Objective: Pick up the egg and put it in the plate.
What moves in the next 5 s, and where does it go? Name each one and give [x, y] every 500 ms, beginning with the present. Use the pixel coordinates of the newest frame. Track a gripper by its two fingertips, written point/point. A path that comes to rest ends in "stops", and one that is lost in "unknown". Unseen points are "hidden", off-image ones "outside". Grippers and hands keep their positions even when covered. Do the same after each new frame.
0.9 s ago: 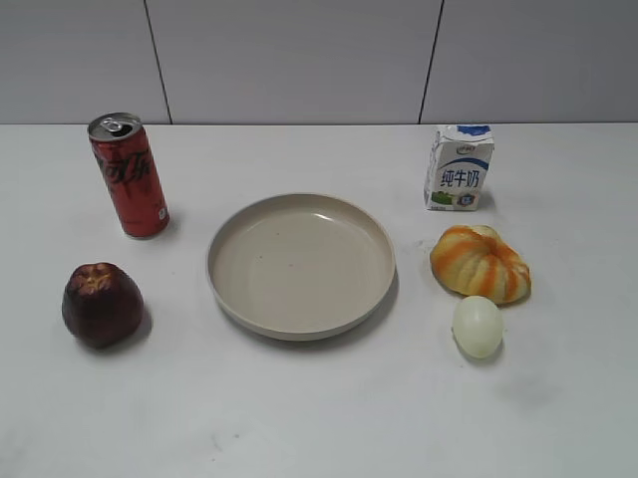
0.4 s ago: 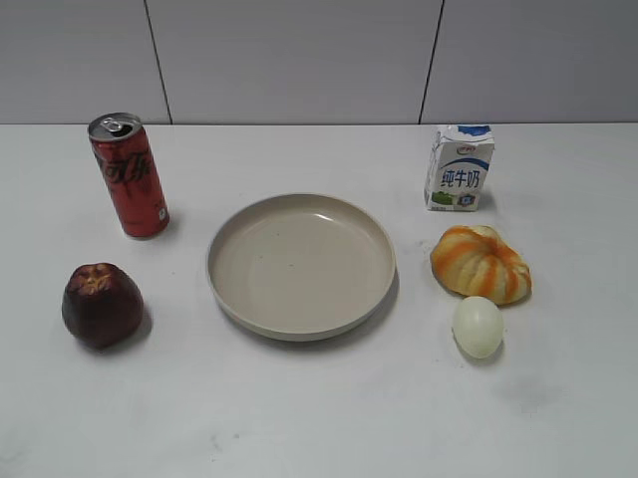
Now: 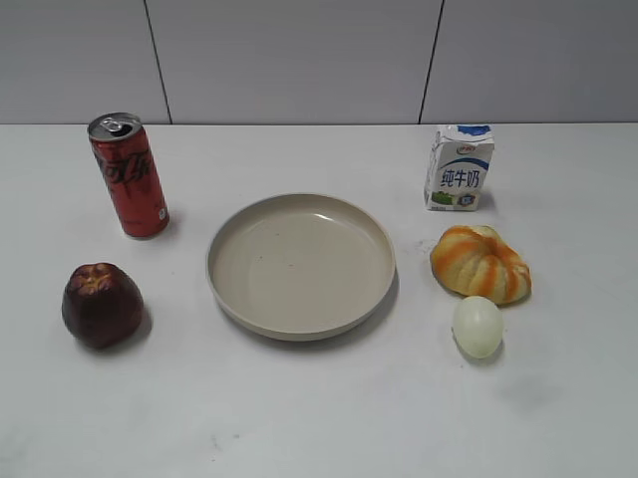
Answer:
pale white egg: [477, 327] [477, 327] [477, 327] [476, 325] [443, 280] [409, 238] [335, 252] [333, 276] [331, 278] [325, 280] [321, 281]
black robot gripper: outside outside [484, 306]/[551, 293] [442, 331]/[507, 320] [412, 293]/[471, 278] [380, 257]/[434, 238] [309, 274]/[358, 253] [310, 226]/[367, 199] [494, 113]/[562, 101] outside outside

